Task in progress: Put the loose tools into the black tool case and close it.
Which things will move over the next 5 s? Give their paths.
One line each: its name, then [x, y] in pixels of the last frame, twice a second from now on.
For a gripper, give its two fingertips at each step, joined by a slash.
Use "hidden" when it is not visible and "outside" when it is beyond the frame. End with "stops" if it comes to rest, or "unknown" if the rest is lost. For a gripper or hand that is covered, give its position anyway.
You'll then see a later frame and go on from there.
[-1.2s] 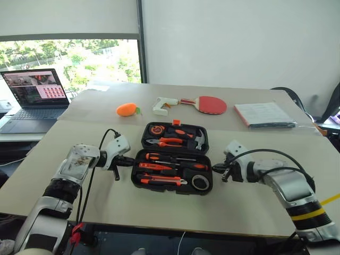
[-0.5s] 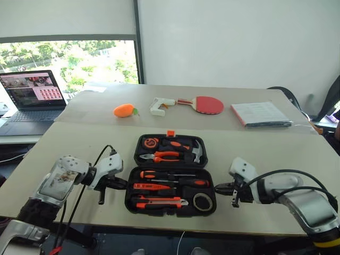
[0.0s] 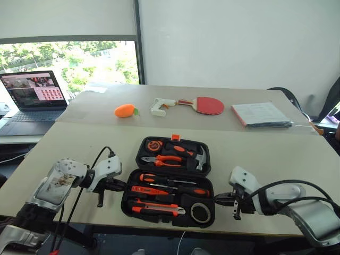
black tool case: [170, 183] [170, 183] [170, 183] [170, 183] [169, 182] [170, 179] [174, 171] [176, 171] [171, 188] [171, 193] [171, 193]
left gripper: [127, 185]/[125, 189] [123, 165]/[119, 167] [142, 158]/[140, 161] [141, 155]/[140, 158] [141, 155]/[139, 158] [140, 154]/[139, 157] [140, 147]/[141, 151] [137, 148]/[139, 154] [126, 160]/[128, 178] [123, 164]/[131, 180] [138, 159]/[140, 167]
right gripper: [214, 198]/[215, 201] [229, 164]/[221, 174] [208, 158]/[208, 161] [206, 162]/[206, 165] [205, 164]/[206, 167] [208, 163]/[209, 167] [215, 159]/[214, 163] [218, 162]/[217, 168] [217, 177]/[215, 194] [215, 193]/[212, 211] [206, 213]/[204, 222]

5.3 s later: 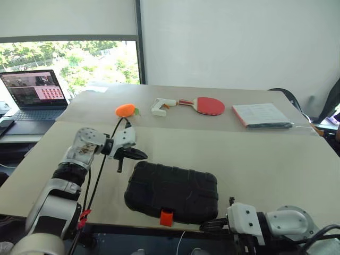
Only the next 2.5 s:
black tool case: [171, 193] [171, 191] [171, 189] [172, 187] [171, 187] [168, 185]
left gripper: [148, 156]/[146, 158] [157, 163]/[155, 165] [166, 169]/[164, 171] [173, 174]/[172, 175] stops
right gripper: [200, 225]/[199, 229] [197, 218]/[197, 221] [196, 212]/[196, 214] [191, 207]/[191, 209] [186, 208]/[186, 210] [184, 203]/[184, 205]

